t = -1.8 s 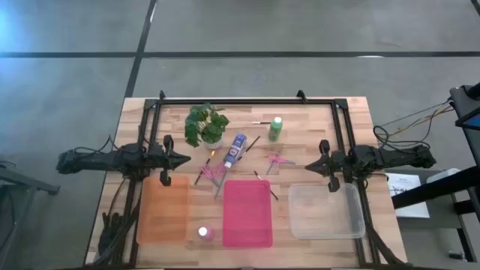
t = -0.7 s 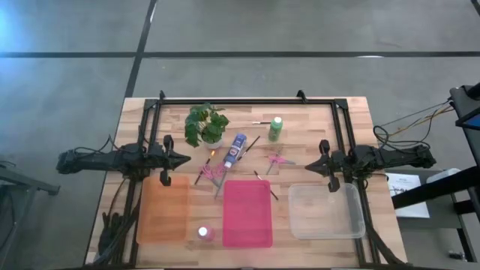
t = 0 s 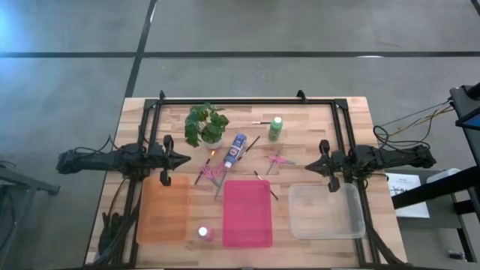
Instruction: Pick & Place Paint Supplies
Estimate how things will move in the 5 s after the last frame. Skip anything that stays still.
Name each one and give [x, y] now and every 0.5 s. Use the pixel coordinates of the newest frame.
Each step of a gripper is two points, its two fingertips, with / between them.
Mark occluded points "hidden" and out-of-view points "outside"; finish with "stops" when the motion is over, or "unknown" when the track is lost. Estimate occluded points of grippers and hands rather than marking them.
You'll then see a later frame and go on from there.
robot's left gripper: [191, 159]/[191, 159] [191, 159]/[191, 159] [191, 159]/[191, 159] [191, 159]/[191, 159] [191, 159]/[191, 159] [191, 157]/[191, 157] [190, 156]/[190, 156] [185, 157]/[183, 169] [182, 162]/[179, 176] [201, 188]/[199, 201] [203, 211]/[200, 226]
robot's right gripper: [305, 168]/[305, 168] [305, 168]/[305, 168] [305, 167]/[305, 167] [306, 167]/[306, 167] [309, 162]/[309, 162] [313, 160]/[313, 160] [320, 155]/[320, 155] [321, 158]/[320, 155] [313, 165]/[311, 150] [307, 168]/[304, 152] [306, 168]/[303, 152]

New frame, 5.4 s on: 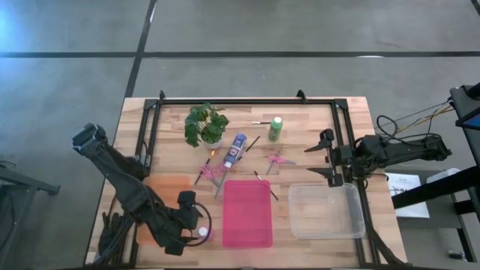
robot's left gripper: [203, 216]/[198, 238] [193, 220]/[190, 241] [193, 224]/[191, 243] [190, 228]/[188, 247] [192, 237]/[186, 257] [190, 235]/[184, 254] [195, 225]/[191, 240] [200, 220]/[196, 243] [208, 221]/[204, 243] [211, 223]/[207, 241] [211, 226]/[208, 238]

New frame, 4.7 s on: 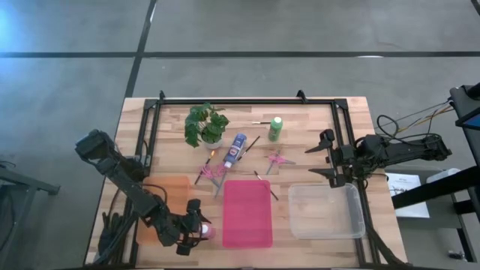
pink paint bottle: [207, 231] [210, 227] [207, 218] [213, 203] [217, 196] [218, 197] [220, 198] [221, 199] [223, 198] [225, 198] [228, 198]
robot's left gripper: [211, 224]/[208, 240] [213, 223]/[210, 236] [213, 212]/[211, 225] [220, 195]/[219, 208] [224, 190]/[224, 204] [225, 191]/[224, 204] [226, 189]/[226, 203] [230, 192]/[229, 206] [234, 194]/[232, 207] stops
robot's right gripper: [308, 170]/[304, 153] [309, 172]/[304, 155] [302, 179]/[297, 162] [280, 193]/[274, 176] [252, 204]/[244, 187] [239, 209]/[230, 192] [232, 211]/[223, 194] [228, 208]/[220, 190] [226, 205]/[219, 188] [228, 207]/[220, 190] [236, 208]/[227, 193]

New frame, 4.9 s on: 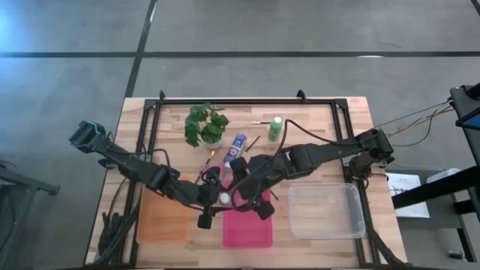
pink paint bottle: [226, 198] [235, 199] [238, 200] [238, 200] [238, 201] [243, 203] [250, 205] [286, 212] [304, 200] [307, 200] [308, 200]
robot's left gripper: [235, 196]/[233, 209] [242, 198]/[240, 211] [245, 199]/[243, 212] [246, 199]/[243, 211] [245, 199]/[243, 212] [244, 197]/[241, 212] [238, 194]/[233, 215] [232, 196]/[225, 218] [233, 193]/[226, 216] [221, 192]/[212, 217] [218, 197]/[209, 222]
robot's right gripper: [236, 209]/[227, 193] [237, 209]/[228, 193] [238, 209]/[230, 193] [237, 208]/[231, 198] [236, 208]/[232, 202] [238, 208]/[234, 202] [249, 211]/[245, 205] [286, 215]/[282, 207] [308, 200]/[307, 192] [315, 192]/[315, 185] [311, 195]/[312, 189]

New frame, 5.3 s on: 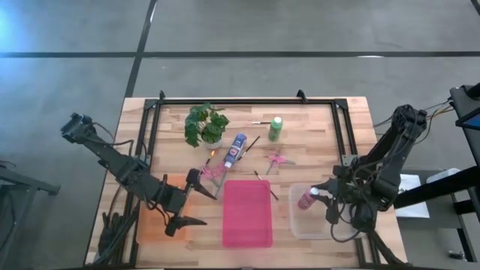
pink paint bottle: [307, 199] [306, 200] [309, 198] [310, 201] [311, 205] [314, 212] [317, 220] [318, 223] stops
robot's left gripper: [217, 199]/[208, 224] [217, 200]/[207, 224] [217, 200]/[207, 224] [217, 200]/[207, 225] [217, 201]/[207, 226] [218, 202]/[208, 226] [218, 202]/[208, 226] [218, 202]/[208, 226] [218, 202]/[208, 226] [219, 194]/[212, 218] [223, 181]/[220, 205]
robot's right gripper: [310, 194]/[311, 189] [308, 196]/[309, 190] [311, 193]/[312, 187] [313, 196]/[315, 190] [314, 201]/[315, 195] [320, 211]/[320, 205] [320, 218]/[320, 212] [320, 224]/[321, 214] [321, 227]/[321, 212] [320, 215]/[321, 199] [302, 170]/[308, 157]

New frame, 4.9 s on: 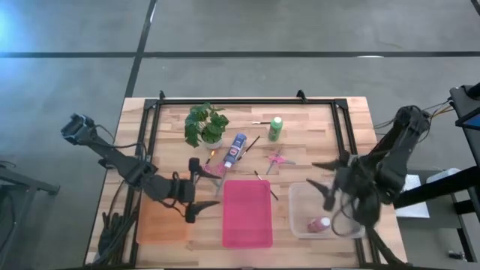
robot's right gripper: [306, 178]/[311, 164] [286, 150]/[292, 138] [275, 127]/[283, 118] [272, 116]/[282, 108] [270, 114]/[280, 107] [274, 119]/[283, 113] [274, 123]/[283, 117] [272, 123]/[281, 116] [272, 123]/[281, 117] [272, 125]/[281, 118] [274, 123]/[278, 121]

